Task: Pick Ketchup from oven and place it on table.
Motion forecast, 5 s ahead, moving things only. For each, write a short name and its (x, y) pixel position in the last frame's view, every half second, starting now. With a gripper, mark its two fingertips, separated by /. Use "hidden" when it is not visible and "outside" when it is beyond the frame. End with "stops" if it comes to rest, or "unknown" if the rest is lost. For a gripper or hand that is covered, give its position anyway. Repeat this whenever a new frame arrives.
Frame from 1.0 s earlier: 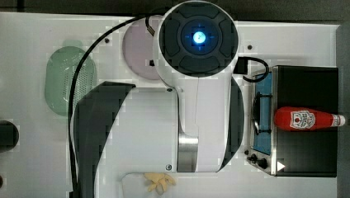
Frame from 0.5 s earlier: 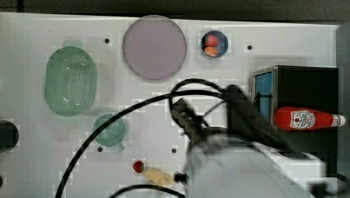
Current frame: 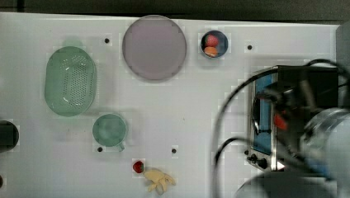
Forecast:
red ketchup bottle: (307, 119) (307, 119) (307, 118) (307, 116) (309, 111) (317, 102) (309, 83) (206, 75) (164, 87) hidden (193, 109)
gripper: (285, 139)/(268, 100) (323, 141)/(318, 107) (316, 135)/(314, 106) (307, 133)/(308, 105) (303, 126)/(303, 106) (317, 130)/(315, 108) (321, 100)/(313, 70) (194, 88)/(174, 66) (167, 113)/(151, 99) (188, 126)/(176, 112) (194, 124)/(181, 108)

